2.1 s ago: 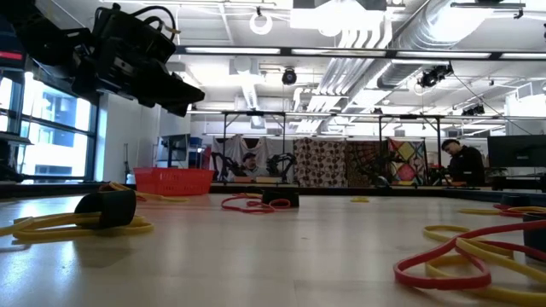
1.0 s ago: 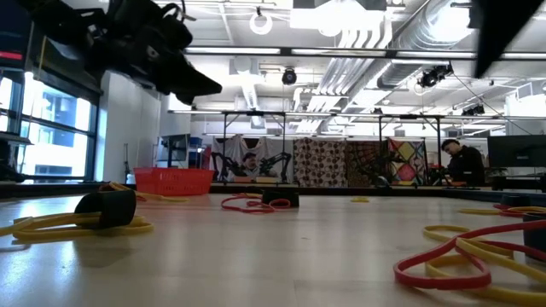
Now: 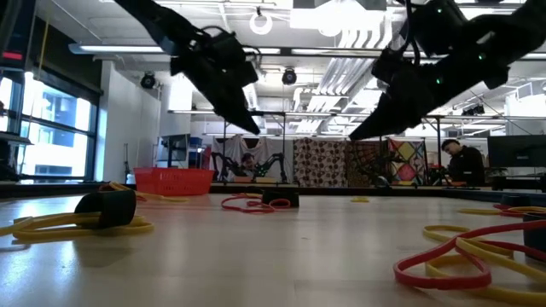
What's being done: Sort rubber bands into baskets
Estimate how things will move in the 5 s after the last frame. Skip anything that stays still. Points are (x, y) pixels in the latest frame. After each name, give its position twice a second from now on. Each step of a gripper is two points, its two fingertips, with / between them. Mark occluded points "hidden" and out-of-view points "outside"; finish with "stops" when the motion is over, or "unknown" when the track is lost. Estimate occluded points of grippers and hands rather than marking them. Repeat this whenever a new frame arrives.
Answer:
yellow rubber band: (248, 196) (248, 196) (248, 196) (248, 196) (248, 196) (249, 195) (260, 165) (261, 114) (239, 98) (205, 81) (170, 62)
robot's left gripper: (259, 134)/(259, 134) (260, 159)/(259, 159) (262, 174)/(261, 174) (259, 192)/(257, 193) (259, 195)/(257, 195) (255, 188)/(255, 188) (263, 143)/(263, 143) (259, 83)/(259, 83) (241, 63)/(241, 63) (209, 47)/(209, 47) (186, 21)/(186, 21)

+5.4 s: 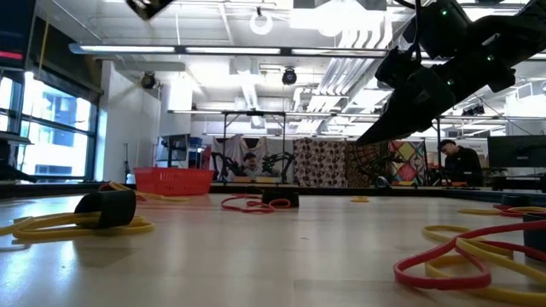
yellow rubber band: (142, 46) (54, 44) (12, 36) hidden hidden hidden hidden hidden hidden hidden hidden

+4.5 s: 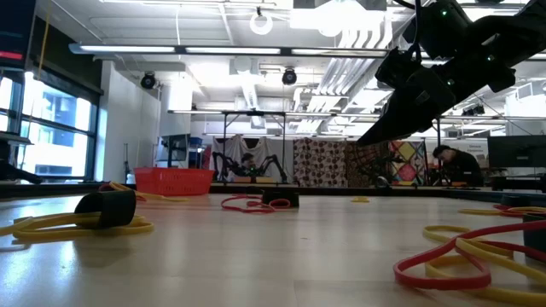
red rubber band: (516, 211) (516, 211) (516, 211) (516, 211) (516, 211) (516, 211) (516, 211) (516, 211) (515, 210) (507, 206) (431, 168)
robot's left gripper: outside outside outside outside (2, 35)/(2, 35) (77, 37)/(77, 37) (127, 65)/(127, 65) (137, 53)/(137, 53) (140, 58)/(140, 58) (161, 79)/(161, 79) (170, 77)/(170, 77)
robot's right gripper: (357, 145)/(357, 145) (358, 145)/(357, 145) (357, 145)/(357, 145) (355, 141)/(355, 141) (356, 141)/(356, 141) (436, 141)/(437, 144) (478, 162)/(485, 164) (505, 207)/(516, 205) (496, 216)/(505, 214) (479, 201)/(480, 200) (414, 140)/(414, 140)

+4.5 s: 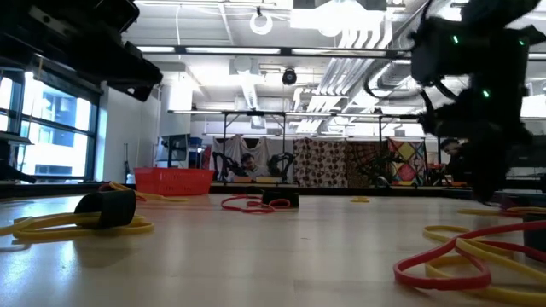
red rubber band: (507, 206) (431, 168) (355, 130) (313, 107) (279, 89) (260, 79) (261, 82) (264, 85) (261, 92) (237, 107) (212, 122)
robot's left gripper: (161, 79)/(161, 79) (170, 77)/(170, 77) (170, 72)/(170, 72) (197, 70)/(195, 67) (230, 74)/(227, 67) (266, 66)/(263, 56) (267, 64)/(267, 64) (267, 64)/(266, 62) (267, 62)/(267, 62) (249, 64)/(249, 64) (216, 72)/(216, 72)
robot's right gripper: (479, 201)/(480, 200) (414, 140)/(414, 140) (346, 95)/(346, 95) (301, 43)/(301, 44) (264, 31)/(264, 31) (253, 16)/(253, 16) (254, 17)/(255, 18) (255, 18)/(255, 19) (255, 18)/(255, 19) (257, 22)/(257, 23) (262, 37)/(263, 38)

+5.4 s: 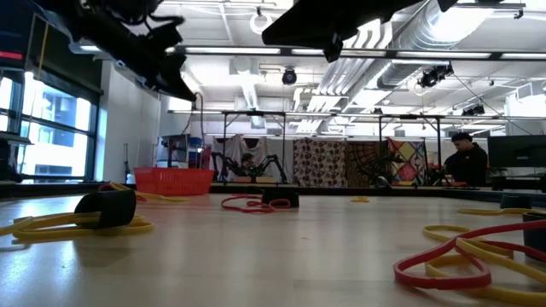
robot's left gripper: (196, 99)/(196, 99) (180, 127)/(180, 127) (176, 157)/(176, 157) (173, 158)/(177, 159) (183, 141)/(184, 141) (170, 120)/(170, 120) (147, 144)/(147, 144) (129, 177)/(134, 177) (114, 188)/(119, 191) (116, 200)/(119, 203) (118, 183)/(118, 183)
robot's right gripper: (263, 39)/(264, 40) (265, 44)/(265, 45) (265, 44)/(265, 45) (266, 45)/(266, 46) (270, 56)/(271, 57) (261, 83)/(261, 84) (253, 121)/(254, 122) (251, 117)/(251, 117) (249, 114)/(249, 114) stops

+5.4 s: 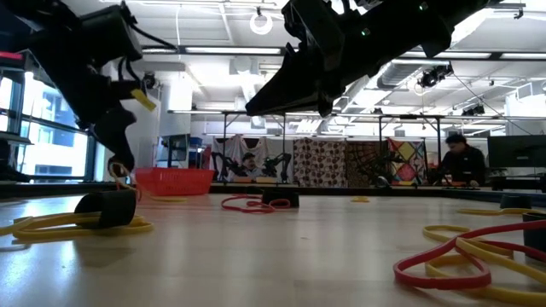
red rubber band: (125, 183) (134, 171) (131, 143) (136, 141) (143, 162) hidden hidden hidden hidden hidden hidden
yellow rubber band: (147, 187) (155, 177) (160, 199) stops
robot's left gripper: (131, 159)/(131, 159) (141, 134)/(141, 134) (144, 95)/(144, 95) (143, 88)/(143, 88) (149, 111)/(150, 111) (154, 135)/(154, 135) (168, 131)/(168, 132) (213, 167)/(213, 167) (243, 142)/(243, 142) (250, 121)/(250, 121) (250, 121)/(250, 121)
robot's right gripper: (248, 111)/(248, 112) (247, 111)/(248, 111) (247, 111)/(248, 111) (247, 111)/(248, 111) (248, 111)/(248, 111) (247, 109)/(248, 110) (246, 107)/(246, 107) (248, 110)/(249, 110) (255, 124)/(262, 129) (243, 138)/(254, 146) (246, 138)/(246, 138)

